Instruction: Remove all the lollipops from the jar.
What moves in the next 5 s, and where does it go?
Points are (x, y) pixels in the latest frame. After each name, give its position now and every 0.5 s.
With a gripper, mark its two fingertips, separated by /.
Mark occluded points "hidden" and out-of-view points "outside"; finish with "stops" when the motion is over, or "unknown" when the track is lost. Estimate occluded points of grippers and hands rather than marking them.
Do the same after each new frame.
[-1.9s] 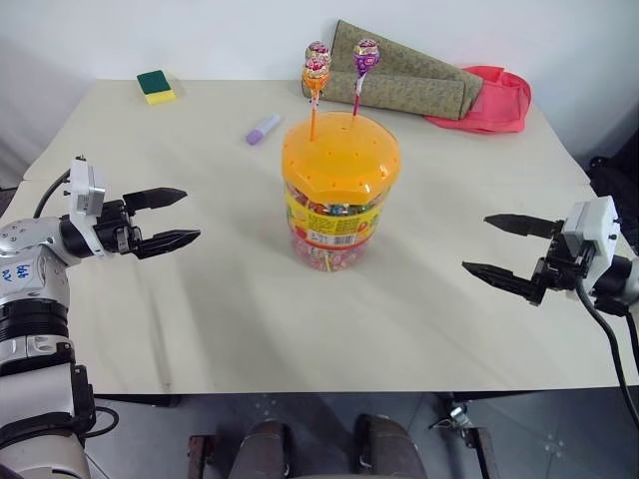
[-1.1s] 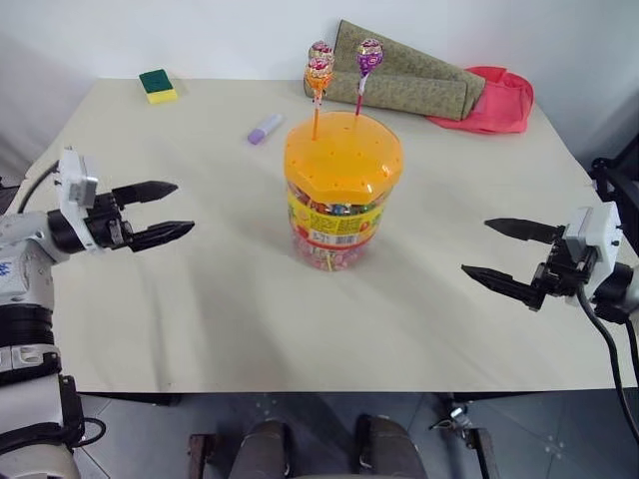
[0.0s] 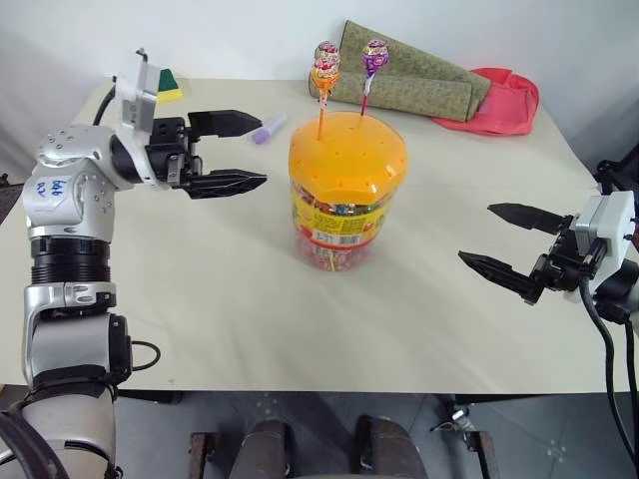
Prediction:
orange lollipop: (323, 96) (324, 95) (326, 94) (286, 93) (237, 92) (186, 154) (171, 243) (167, 247) hidden hidden hidden
left gripper: (263, 123)/(268, 178) (303, 109)/(308, 160) (342, 95)/(348, 142) (304, 94)/(311, 120) (254, 96)/(260, 110) (199, 157)/(204, 162) (182, 242)/(186, 247) (180, 208)/(198, 215) (219, 122)/(249, 141) (288, 92)/(306, 112) (321, 82)/(328, 93)
right gripper: (487, 207)/(457, 252) (486, 209)/(456, 254) (485, 212)/(454, 256) (488, 186)/(460, 235) (491, 154)/(468, 209) (489, 135)/(472, 191) (478, 152)/(467, 206) (488, 145)/(476, 201) (506, 135)/(489, 192) (527, 127)/(504, 184) (541, 130)/(516, 185)

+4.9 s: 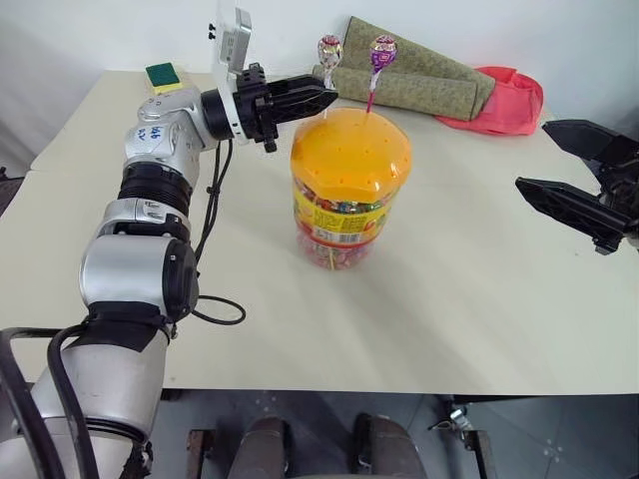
orange lollipop: hidden hidden (156, 250) (156, 250) (157, 251) (158, 251) (157, 251) (152, 252) (145, 255) (133, 258) (127, 260)
white and pink lollipop: (329, 74) (278, 70) (227, 66) (173, 151) (161, 209) (165, 206) (161, 185) (159, 176) hidden hidden (100, 174)
purple lollipop: (379, 72) (377, 71) (374, 71) (376, 71) (377, 72) (376, 72) (376, 72) (371, 71) (362, 70) (348, 69) (349, 81)
left gripper: (332, 83)/(338, 95) (281, 79)/(287, 88) (231, 76)/(236, 81) (176, 159)/(182, 163) (166, 213)/(171, 217) (171, 219)/(188, 228) (168, 194)/(196, 204) (187, 152)/(209, 175) (209, 122)/(215, 169) (181, 127)/(187, 176) (163, 133)/(168, 182)
right gripper: (541, 126)/(515, 181) (543, 148)/(518, 201) (544, 170)/(522, 222) (529, 169)/(513, 220) (532, 147)/(516, 197) (535, 139)/(519, 189) (538, 136)/(520, 187) (512, 116)/(492, 166) (435, 83)/(416, 128) (368, 72)/(352, 107) (338, 80)/(329, 97)

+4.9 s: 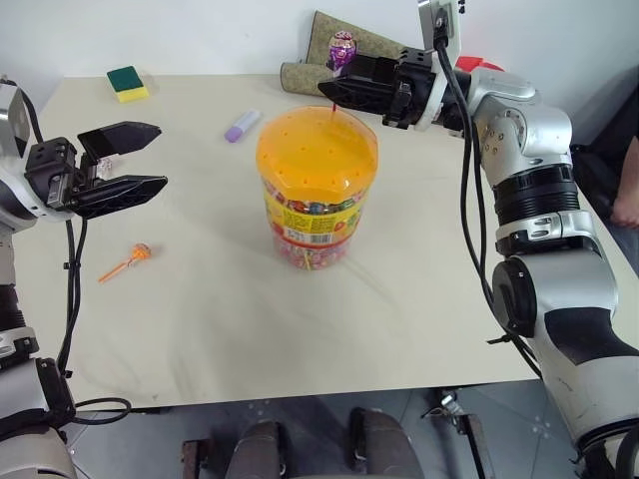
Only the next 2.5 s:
purple lollipop: (338, 69) (392, 132) (445, 195) (485, 247) stops
left gripper: (162, 131)/(168, 180) (167, 141)/(171, 191) (172, 151)/(174, 202) (178, 160)/(178, 212) (183, 169)/(182, 221) (178, 192)/(184, 235)
right gripper: (326, 68)/(318, 86) (382, 130)/(374, 143) (437, 191)/(430, 200) (479, 241)/(472, 246) (493, 234)/(464, 247) (479, 213)/(463, 253)

